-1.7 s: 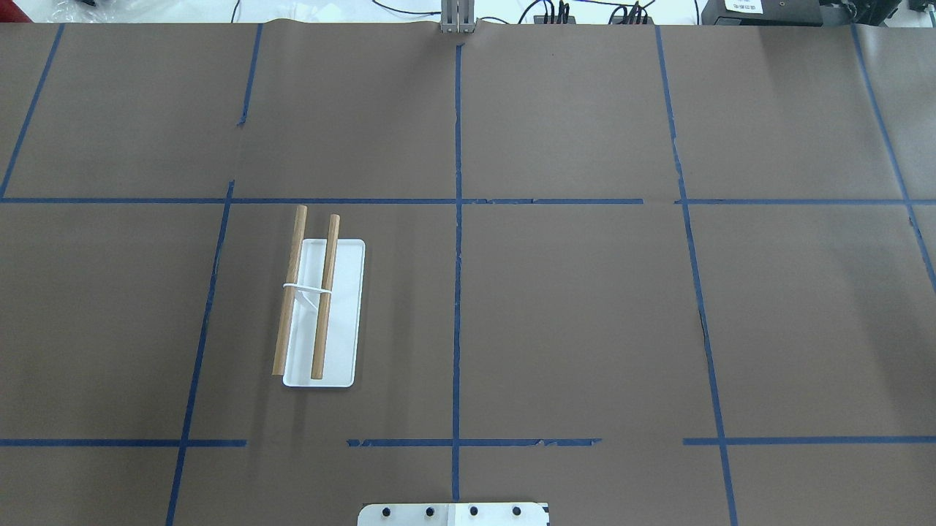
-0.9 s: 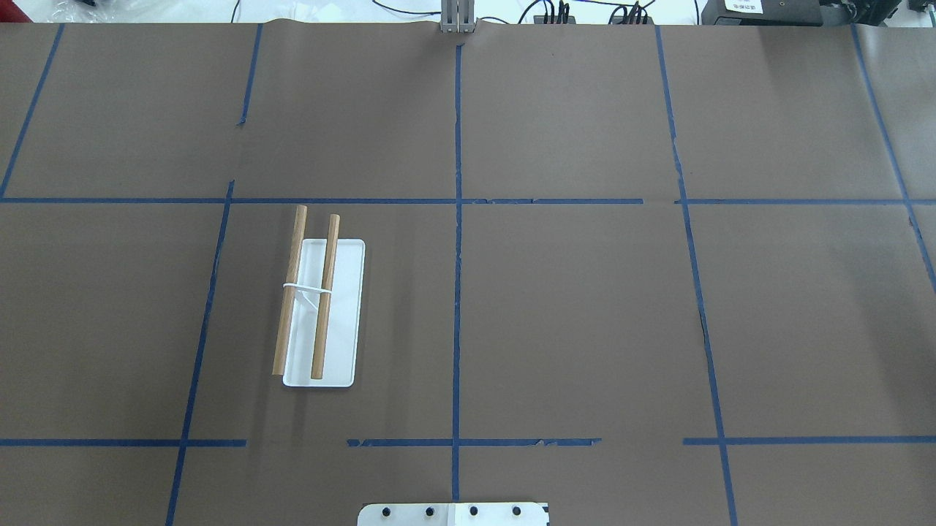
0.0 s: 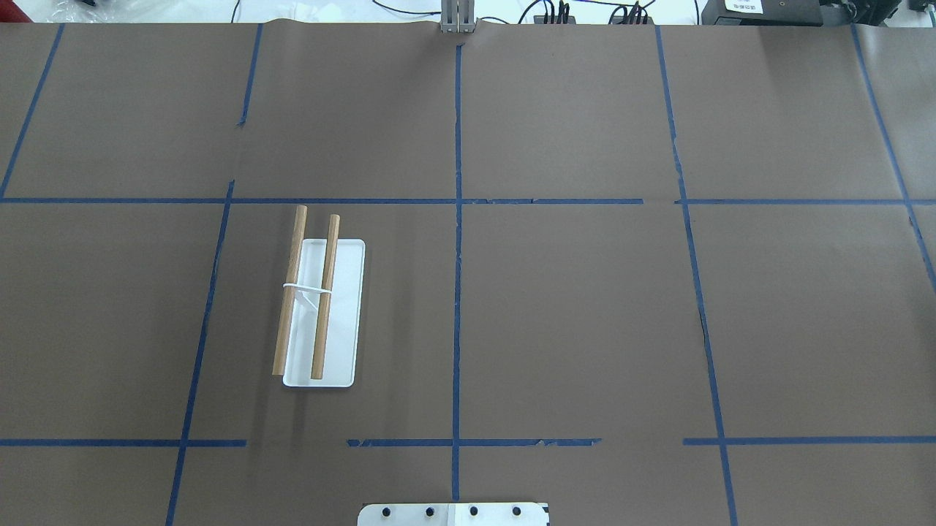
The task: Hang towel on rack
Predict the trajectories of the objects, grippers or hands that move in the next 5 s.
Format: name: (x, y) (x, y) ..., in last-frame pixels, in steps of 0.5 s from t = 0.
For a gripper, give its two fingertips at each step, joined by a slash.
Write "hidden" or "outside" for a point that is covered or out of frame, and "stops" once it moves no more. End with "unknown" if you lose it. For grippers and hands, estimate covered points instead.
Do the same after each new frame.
purple towel: hidden hidden hidden hidden hidden (901, 148) (841, 139) (736, 129) (645, 142) (561, 167) (526, 180)
robot's left gripper: outside outside outside outside outside outside outside/(38, 54) (176, 99)/(232, 67) (294, 122)/(343, 62) (361, 150)/(405, 88) (391, 180)/(432, 117)
robot's right gripper: outside outside outside outside outside outside (870, 126)/(873, 125) (759, 115)/(762, 113) (658, 123)/(662, 123) (583, 147)/(586, 147) (549, 162)/(552, 162)

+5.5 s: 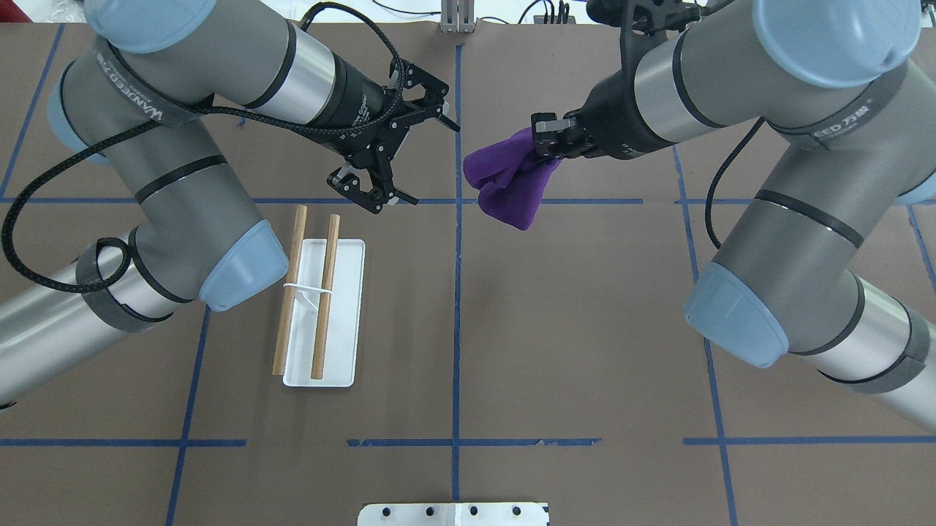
purple towel: (510, 177) (505, 175) (499, 173) (496, 169) (495, 162) (495, 154) (497, 145) (496, 144) (500, 138) (505, 131) (499, 136)
robot's left gripper: (413, 197)/(451, 132) (423, 200)/(459, 134) (437, 202)/(469, 143) (455, 191)/(470, 163) (454, 190)/(470, 160) (436, 179)/(458, 129) (433, 164)/(445, 109) (447, 158)/(451, 103) (456, 173)/(460, 114) (456, 176)/(460, 114) (464, 169)/(466, 107)
robot's right gripper: (536, 157)/(540, 157) (520, 152)/(524, 152) (518, 150)/(522, 151) (517, 150)/(521, 150) (518, 149)/(521, 149) (516, 133)/(520, 134) (518, 126)/(522, 127) (516, 126)/(520, 128) (519, 120)/(523, 121) (526, 109)/(530, 110) (517, 116)/(521, 118)

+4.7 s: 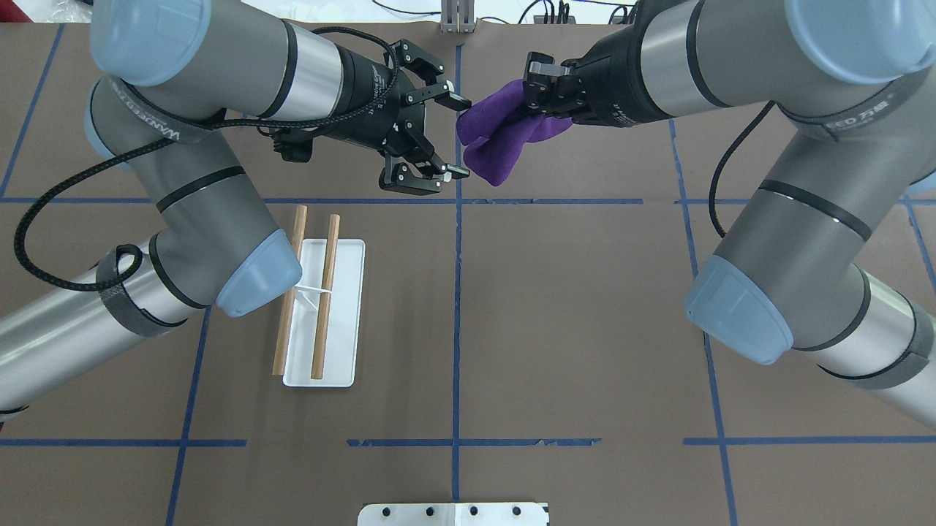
purple towel: (505, 130) (495, 141) (496, 144) (498, 147) (499, 148) (464, 196) (441, 209) (372, 237) (341, 255) (317, 259) (324, 262)
robot's left gripper: (462, 173)/(464, 111) (464, 165)/(465, 107) (465, 148)/(466, 125) (464, 147)/(465, 125) (464, 136)/(464, 134) (460, 137)/(460, 136) (429, 155)/(429, 154) (353, 190)/(353, 189) (280, 233)/(281, 232) (232, 257)/(233, 256) (217, 260)/(220, 257)
robot's right gripper: (523, 110)/(527, 112) (511, 122)/(515, 124) (512, 128)/(516, 129) (515, 130)/(519, 131) (516, 130)/(520, 132) (509, 140)/(535, 149) (520, 157)/(584, 174) (564, 177)/(629, 180) (623, 184)/(685, 176) (674, 181)/(734, 167) (691, 177)/(750, 163)

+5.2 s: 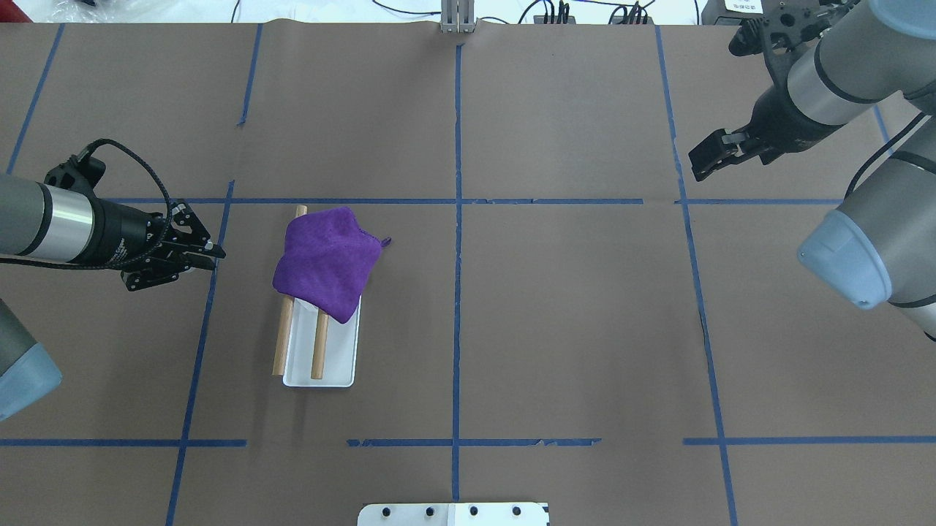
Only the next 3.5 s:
robot's left gripper: (215, 262)/(221, 254) (182, 267)/(221, 242) (56, 212)/(108, 214) outside outside outside outside outside
robot's right gripper: (692, 177)/(751, 162) (713, 174)/(773, 161) (806, 160)/(862, 141) outside outside outside stops

